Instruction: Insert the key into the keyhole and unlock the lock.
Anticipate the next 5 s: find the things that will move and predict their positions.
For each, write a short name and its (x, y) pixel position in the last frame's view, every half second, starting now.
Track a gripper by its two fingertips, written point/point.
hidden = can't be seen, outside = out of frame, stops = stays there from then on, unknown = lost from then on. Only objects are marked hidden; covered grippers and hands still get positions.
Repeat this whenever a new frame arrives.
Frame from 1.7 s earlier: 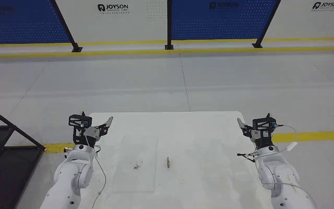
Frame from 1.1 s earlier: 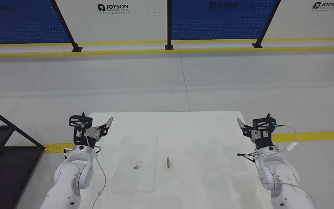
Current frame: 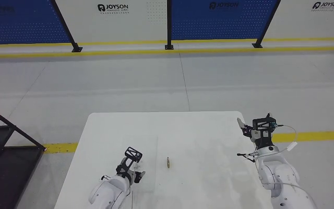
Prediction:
silver key: (136, 168) hidden hidden hidden hidden hidden hidden (134, 158) stops
robot's left gripper: (122, 161)/(146, 175) (129, 162)/(143, 170) (131, 162)/(143, 169) (133, 163)/(141, 167) (135, 163)/(139, 165) (136, 164)/(136, 164) (139, 156)/(140, 156) (134, 156)/(134, 156) stops
robot's right gripper: (234, 120)/(268, 115) (234, 120)/(268, 115) (234, 120)/(268, 115) (234, 120)/(268, 115) (234, 120)/(268, 115) (234, 120)/(268, 115) (234, 120)/(268, 115) (219, 133)/(248, 123) (174, 180)/(193, 156) (158, 176)/(178, 156) (161, 166)/(170, 157)

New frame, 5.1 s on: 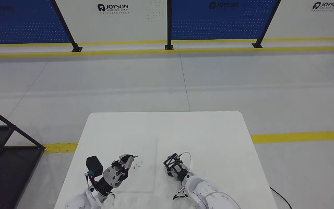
silver key: (134, 157) (137, 158) (141, 158) (145, 157) (152, 153) (157, 151) (158, 151) (159, 152) (159, 151) (158, 150) (157, 146)
brass padlock: (169, 162) (172, 159) (176, 157) (179, 154) (176, 150) (173, 148) (171, 149) (171, 149) (171, 148) (173, 147) (175, 144)
robot's left gripper: (133, 156)/(134, 156) (133, 156)/(134, 156) (139, 157)/(139, 157) (142, 156)/(142, 157) (146, 151)/(146, 151) (154, 148)/(153, 148) (156, 150)/(155, 150) (156, 150)/(156, 150) (156, 149)/(156, 149) (154, 148)/(154, 148) (154, 145)/(153, 145)
robot's right gripper: (163, 163)/(168, 158) (166, 155)/(167, 154) (174, 153)/(174, 153) (176, 153)/(176, 152) (173, 144)/(173, 143) (169, 146)/(169, 145) (168, 146)/(168, 146) (168, 147)/(168, 146) (167, 146)/(167, 146) (171, 144)/(171, 144) (172, 140)/(172, 140)

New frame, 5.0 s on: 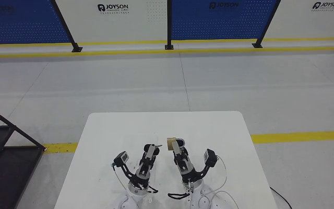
silver key: (157, 146) (160, 145) (160, 146) (161, 146) (162, 146) (163, 146) (163, 146) (163, 146) stops
robot's left gripper: (154, 145)/(153, 145) (156, 143)/(156, 144) (157, 144)/(157, 144) (157, 144)/(157, 144) (158, 144)/(158, 144) (156, 142)/(154, 147) (157, 144)/(156, 148) (158, 145)/(157, 147) (157, 146)/(157, 147) (158, 147)/(158, 147) (161, 149)/(161, 149)
robot's right gripper: (172, 140)/(172, 140) (170, 141)/(170, 141) (171, 139)/(171, 139) (168, 141)/(168, 140) (167, 142)/(167, 141) (169, 140)/(169, 140) (168, 140)/(168, 140) (168, 140)/(168, 140) (167, 141)/(167, 141) stops

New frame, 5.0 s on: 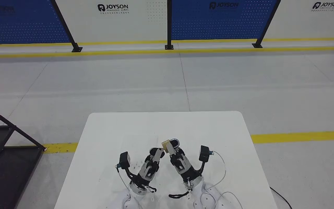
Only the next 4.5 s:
silver key: (165, 148) (166, 149) (167, 151) (167, 151) (168, 150) (167, 151) (161, 157) (152, 167) (148, 171) (148, 171)
brass padlock: (170, 145) (171, 145) (171, 146) (172, 146) (173, 145) (173, 145) (165, 152) (153, 160) (148, 163) (148, 164)
robot's left gripper: (161, 149)/(161, 149) (163, 150)/(163, 151) (164, 153)/(164, 154) (165, 153)/(166, 154) (165, 153)/(166, 154) (153, 147)/(170, 161) (132, 146)/(150, 169) (115, 147)/(133, 165) (113, 148)/(132, 164) (114, 147)/(134, 163)
robot's right gripper: (166, 143)/(166, 142) (167, 143)/(167, 142) (168, 143)/(168, 142) (168, 143)/(168, 143) (169, 143)/(169, 142) (172, 140)/(172, 140) (162, 153)/(162, 152) (147, 159)/(147, 159) (139, 168)/(143, 165) (139, 170)/(158, 154)

